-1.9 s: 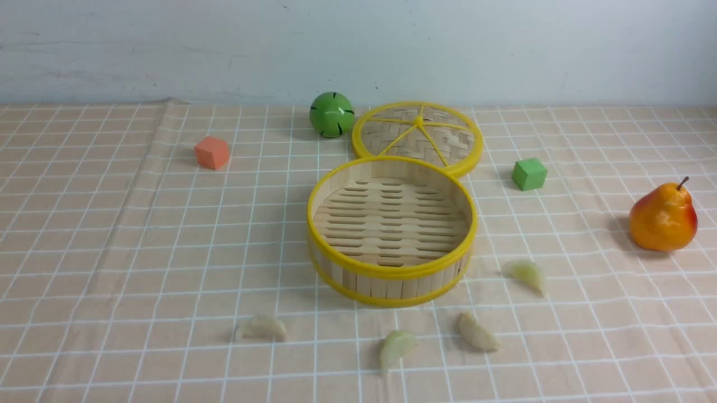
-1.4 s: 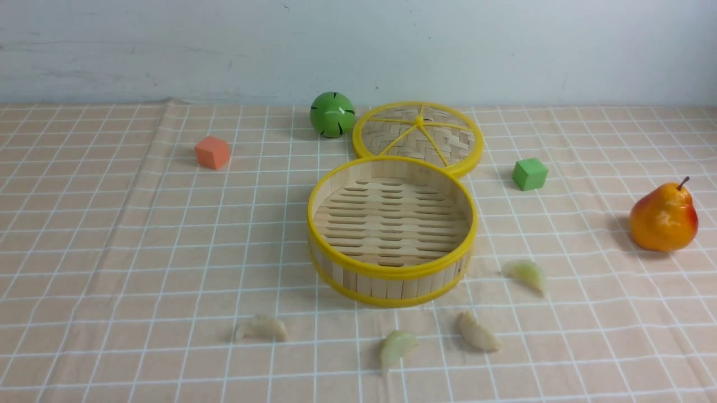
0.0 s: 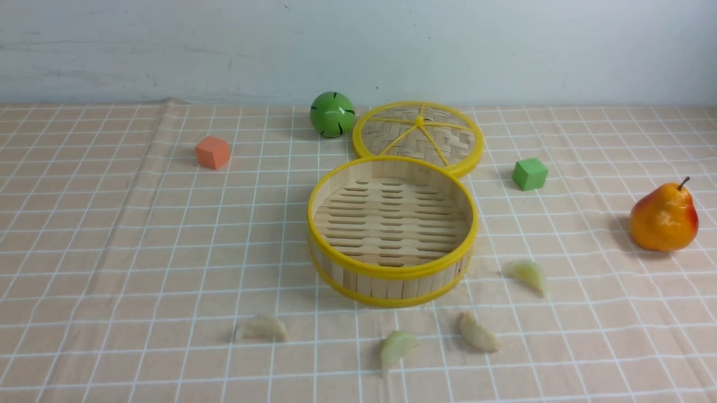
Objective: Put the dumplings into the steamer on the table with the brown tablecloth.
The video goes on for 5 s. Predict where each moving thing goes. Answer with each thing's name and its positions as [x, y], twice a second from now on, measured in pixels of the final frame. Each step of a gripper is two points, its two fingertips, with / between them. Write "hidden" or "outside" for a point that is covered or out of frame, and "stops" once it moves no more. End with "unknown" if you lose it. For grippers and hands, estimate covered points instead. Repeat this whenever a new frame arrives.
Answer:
white dumpling: [262, 329] [262, 329] [262, 329] [262, 329] [262, 329] [262, 329] [264, 321] [274, 278] [284, 236] [363, 187] [409, 201]
robot's left gripper: outside outside/[26, 392] outside outside outside [156, 307]/[189, 334] [253, 282]/[275, 316] [266, 318]/[283, 345] [254, 280]/[267, 292] [363, 173]/[380, 180] [409, 191]/[425, 194]
robot's right gripper: outside outside outside outside [594, 381]/[595, 381] outside outside outside outside outside outside

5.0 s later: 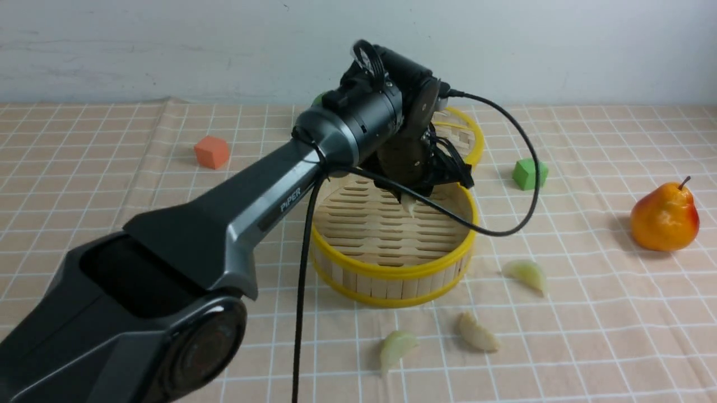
white dumpling: [409, 201] [408, 221] hidden hidden hidden hidden hidden [411, 218] stops
pale green dumpling: [397, 348] [397, 348] [397, 348] [397, 348] [396, 350] [396, 338] [387, 257] [370, 187] [367, 217] stops
robot's left gripper: [409, 191]/[425, 194] [391, 210]/[424, 216] [394, 130]/[436, 135] [390, 329]/[422, 356] [384, 346]/[409, 371] [394, 349]/[412, 365] [420, 215]/[442, 227] [364, 199]/[383, 202] [345, 193]/[382, 200] outside outside
robot's right gripper: outside outside outside outside outside outside outside outside outside [625, 354]/[625, 354] [500, 339]/[505, 334]

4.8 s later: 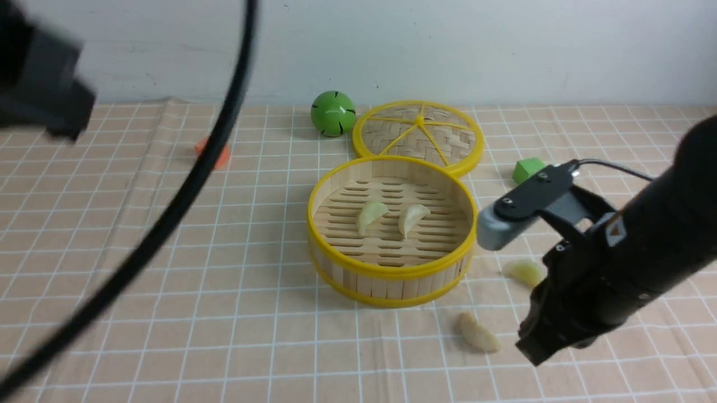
beige dumpling: [477, 334] hidden hidden hidden hidden hidden [382, 251] stops
pale green dumpling: [527, 275] hidden hidden [527, 275] [527, 275] [527, 275] [527, 276] [528, 277] [504, 244] [429, 211] [428, 229]
robot's left gripper: [85, 88]/[85, 88] outside outside outside outside outside outside outside outside outside outside
robot's right gripper: [530, 338]/[530, 338] [452, 330]/[485, 301] [482, 333]/[493, 323] [397, 215]/[409, 207] [377, 263]/[392, 253] [414, 180]/[447, 152] [539, 233]/[572, 219] [512, 287]/[536, 268] [496, 250]/[507, 240] [419, 215]/[431, 205] [424, 255]/[440, 242]

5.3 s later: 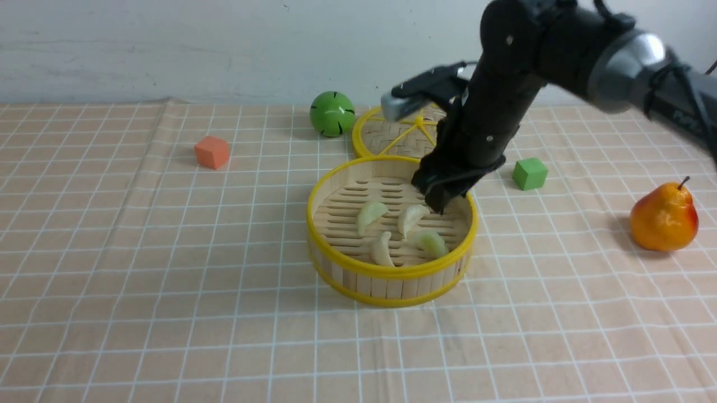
robot's right gripper: [432, 207]/[454, 192] [509, 155]/[509, 155] [671, 222]/[671, 222] outside [711, 329]/[712, 328] outside outside stops

